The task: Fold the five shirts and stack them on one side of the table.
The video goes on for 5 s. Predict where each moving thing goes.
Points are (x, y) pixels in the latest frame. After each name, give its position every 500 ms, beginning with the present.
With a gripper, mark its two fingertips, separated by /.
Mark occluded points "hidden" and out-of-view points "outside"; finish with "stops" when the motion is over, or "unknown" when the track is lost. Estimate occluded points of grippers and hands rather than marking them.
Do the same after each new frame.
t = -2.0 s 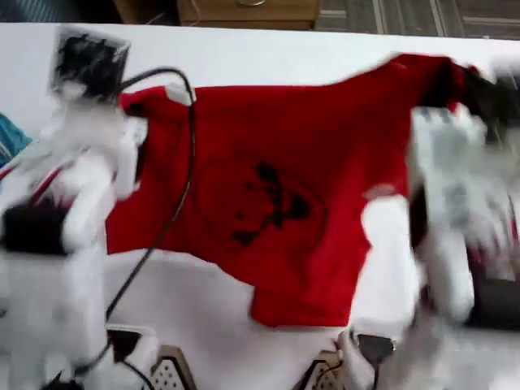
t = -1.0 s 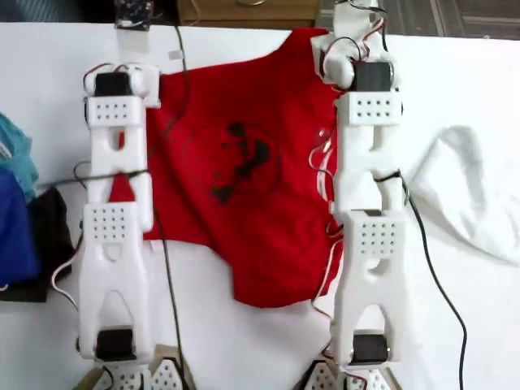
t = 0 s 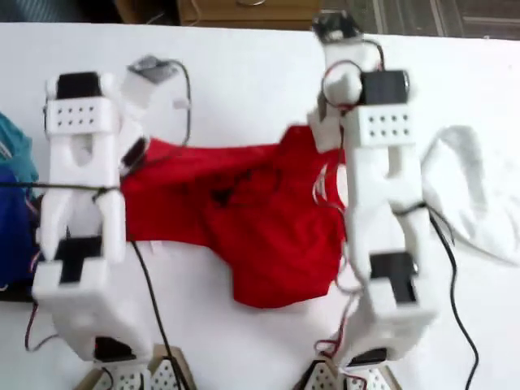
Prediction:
red shirt with black print: (246, 211) (245, 223) (240, 226) (237, 227) (237, 227) (237, 227) (237, 227) (237, 227) (237, 224) stops
left gripper: (139, 166)/(132, 163) (135, 215)/(128, 214) (134, 211)/(119, 211) (132, 208)/(111, 209) (128, 206)/(106, 209) (127, 211)/(103, 214) (134, 235)/(110, 236) (128, 231)/(118, 230) (130, 215)/(115, 215) (140, 210)/(115, 211) (135, 207)/(115, 207)
right gripper: (326, 144)/(334, 144) (318, 230)/(326, 230) (305, 253)/(318, 253) (307, 254)/(322, 255) (329, 220)/(345, 223) (348, 190)/(364, 194) (349, 177)/(365, 181) stops

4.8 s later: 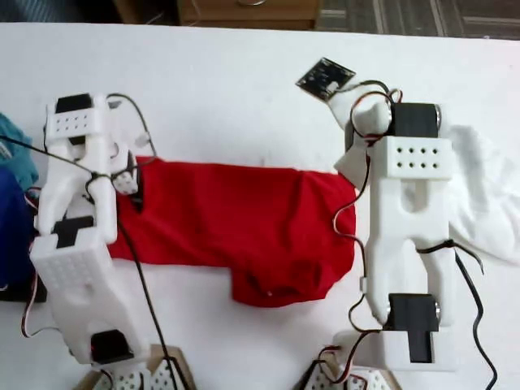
left gripper: (139, 211)/(115, 211) (129, 200)/(113, 199) (119, 189)/(111, 188) (115, 162)/(101, 157) (137, 155)/(121, 152) (134, 163)/(123, 161) (129, 167)/(121, 165) stops
right gripper: (349, 177)/(365, 181) (349, 177)/(365, 181) (349, 177)/(365, 181) (345, 170)/(361, 174) (332, 160)/(348, 163) (323, 173)/(337, 175) (345, 179)/(357, 182) (323, 201)/(335, 203) (274, 252)/(287, 251) (256, 288)/(269, 285) (284, 251)/(297, 250)

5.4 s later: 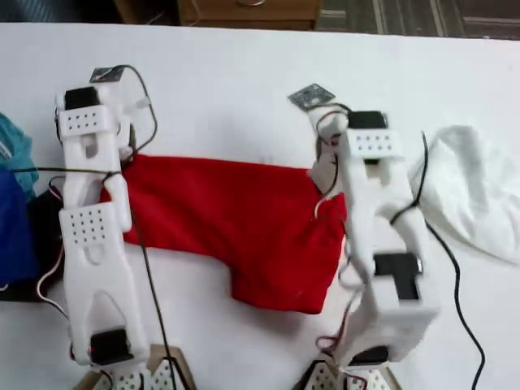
right gripper: (323, 192)/(336, 193) (323, 175)/(335, 176) (320, 171)/(332, 172) (307, 199)/(319, 199) (290, 257)/(301, 254) (274, 294)/(286, 290) (252, 294)/(265, 290) (264, 253)/(277, 250) (302, 195)/(315, 194) (324, 164)/(337, 165) (324, 167)/(338, 168)

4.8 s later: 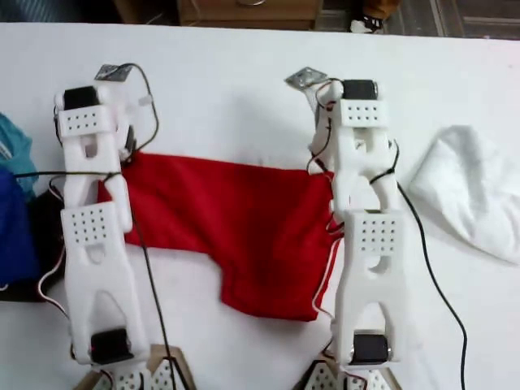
red shirt with black print: (235, 224) (235, 224) (235, 224) (235, 224) (239, 213) (239, 188) (238, 182) stops
left gripper: (128, 163)/(120, 162) (128, 163)/(120, 162) (129, 163)/(121, 162) (129, 163)/(121, 162) (130, 163)/(123, 162) (131, 149)/(123, 147) (126, 140)/(115, 137) (135, 159)/(121, 156) (147, 184)/(131, 182) (157, 205)/(139, 203) (151, 204)/(134, 202)
right gripper: (323, 171)/(336, 171) (324, 163)/(340, 162) (316, 181)/(339, 180) (320, 188)/(334, 188) (323, 164)/(331, 164) (325, 139)/(333, 139) (324, 136)/(334, 136) (311, 169)/(322, 167) (294, 209)/(306, 206) (280, 240)/(293, 237) (276, 239)/(289, 235)

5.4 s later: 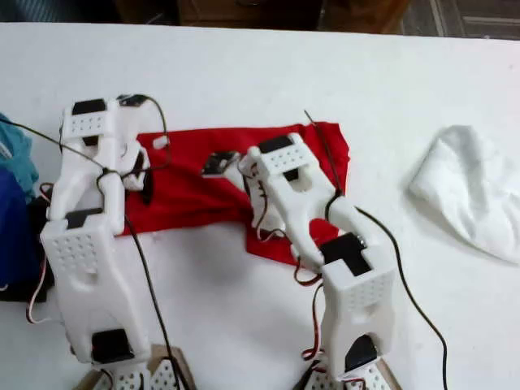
left gripper: (147, 203)/(131, 202) (145, 203)/(128, 202) (144, 203)/(128, 202) (142, 204)/(126, 203) (136, 210)/(119, 208) (130, 215)/(114, 214) (128, 209)/(112, 207) (126, 199)/(109, 198) (123, 180)/(109, 178) (120, 176)/(108, 175) (117, 176)/(106, 175)
right gripper: (273, 237)/(286, 234) (272, 227)/(285, 224) (270, 239)/(283, 235) (267, 250)/(280, 247) (267, 250)/(280, 247) (267, 255)/(280, 252) (267, 259)/(280, 255) (265, 246)/(278, 243) (308, 172)/(322, 171) (330, 150)/(343, 150) (341, 136)/(354, 137)

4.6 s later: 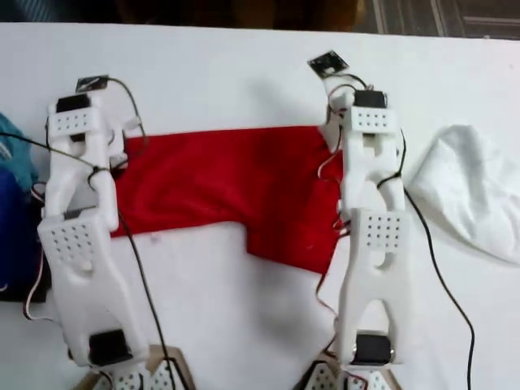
left gripper: (119, 176)/(108, 175) (117, 176)/(106, 175) (110, 187)/(98, 185) (87, 179)/(76, 178) (84, 191)/(72, 190) (94, 210)/(82, 209) (102, 227)/(90, 225) (110, 237)/(97, 235) stops
right gripper: (333, 149)/(345, 149) (343, 132)/(356, 134) (358, 110)/(371, 112) (347, 157)/(362, 161) (317, 197)/(332, 202) (310, 238)/(327, 241) (298, 266)/(317, 266) (294, 267)/(314, 268) (297, 257)/(308, 258) (300, 240)/(308, 240) (296, 216)/(304, 216)

